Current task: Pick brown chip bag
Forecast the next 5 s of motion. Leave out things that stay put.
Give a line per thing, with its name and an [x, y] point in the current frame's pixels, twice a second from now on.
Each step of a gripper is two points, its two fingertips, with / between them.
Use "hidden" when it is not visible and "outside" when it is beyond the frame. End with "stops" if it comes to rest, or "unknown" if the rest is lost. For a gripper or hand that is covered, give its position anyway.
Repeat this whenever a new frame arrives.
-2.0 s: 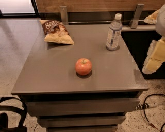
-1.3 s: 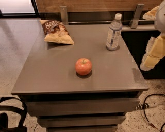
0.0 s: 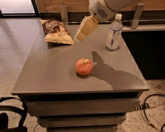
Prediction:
robot gripper: [76, 41]/[90, 5] [72, 39]/[88, 9] [67, 38]/[82, 10] [60, 40]/[77, 14] [54, 42]/[71, 18] [50, 44]/[66, 21] [49, 43]/[65, 22] [49, 44]/[64, 25] [49, 45]/[62, 27] [50, 43]/[58, 30] [51, 41]/[55, 33]

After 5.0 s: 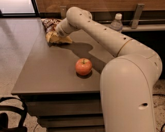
robot gripper: [51, 41]/[55, 33] [51, 41]/[55, 34] [51, 41]/[54, 35] [51, 41]/[54, 35] [51, 41]/[54, 35] [51, 41]/[54, 35] [51, 41]/[54, 35] [51, 41]/[54, 35] [51, 41]/[54, 35] [51, 40]/[54, 34] [50, 37]/[53, 31]

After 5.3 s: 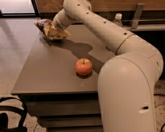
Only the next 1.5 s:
brown chip bag: [52, 30] [51, 23] [50, 17] [49, 13]
robot gripper: [49, 35]/[52, 29] [48, 28]/[51, 23] [48, 22]/[51, 16] [47, 18]/[51, 12]

